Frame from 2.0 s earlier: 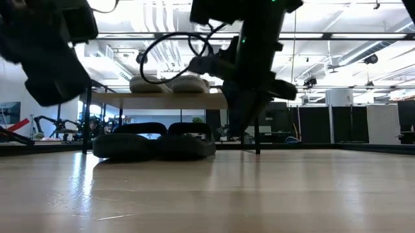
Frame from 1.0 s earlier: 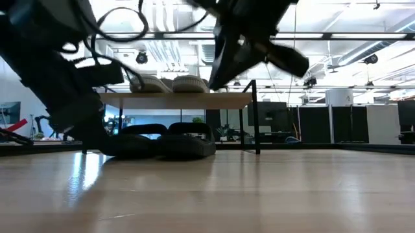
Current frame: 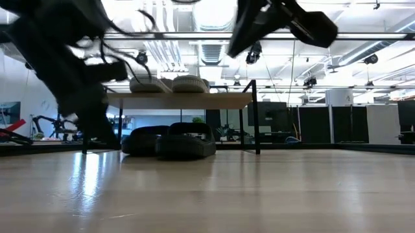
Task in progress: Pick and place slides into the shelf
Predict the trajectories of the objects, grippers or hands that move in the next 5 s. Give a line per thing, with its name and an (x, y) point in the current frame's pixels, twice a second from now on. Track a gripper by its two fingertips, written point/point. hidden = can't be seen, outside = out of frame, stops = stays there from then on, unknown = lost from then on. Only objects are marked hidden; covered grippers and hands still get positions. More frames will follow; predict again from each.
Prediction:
robot's left gripper: (116, 142)/(116, 142) (91, 12)/(91, 12) outside outside outside outside outside (61, 26)/(61, 26) (118, 101)/(118, 101) (118, 148)/(118, 148) (133, 151)/(133, 151)
robot's right gripper: (228, 55)/(229, 55) (222, 90)/(223, 91) (206, 102)/(206, 102) (168, 141)/(169, 142) (173, 144)/(174, 144) (179, 147)/(179, 147) (184, 143)/(184, 143) (180, 108)/(180, 108) (211, 80)/(212, 80) (226, 78)/(226, 78) (229, 79)/(230, 80)

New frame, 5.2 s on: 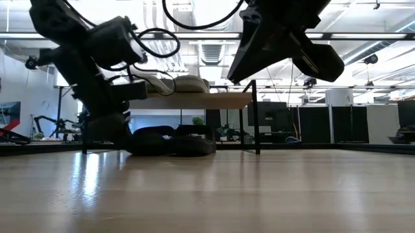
robot's left gripper: (135, 148)/(135, 148) (131, 147)/(131, 147) (132, 55)/(132, 55) (36, 12)/(36, 12) (36, 22)/(36, 22) outside outside (162, 12)/(162, 12) (124, 27)/(124, 27) (103, 61)/(103, 61) (100, 72)/(100, 72)
robot's right gripper: (230, 80)/(230, 80) (238, 86)/(238, 86) (212, 97)/(212, 98) (188, 140)/(188, 141) (180, 140)/(181, 140) (171, 118)/(172, 118) outside (246, 14)/(246, 14) (293, 33)/(293, 34) (310, 42)/(310, 42) (319, 32)/(319, 32)

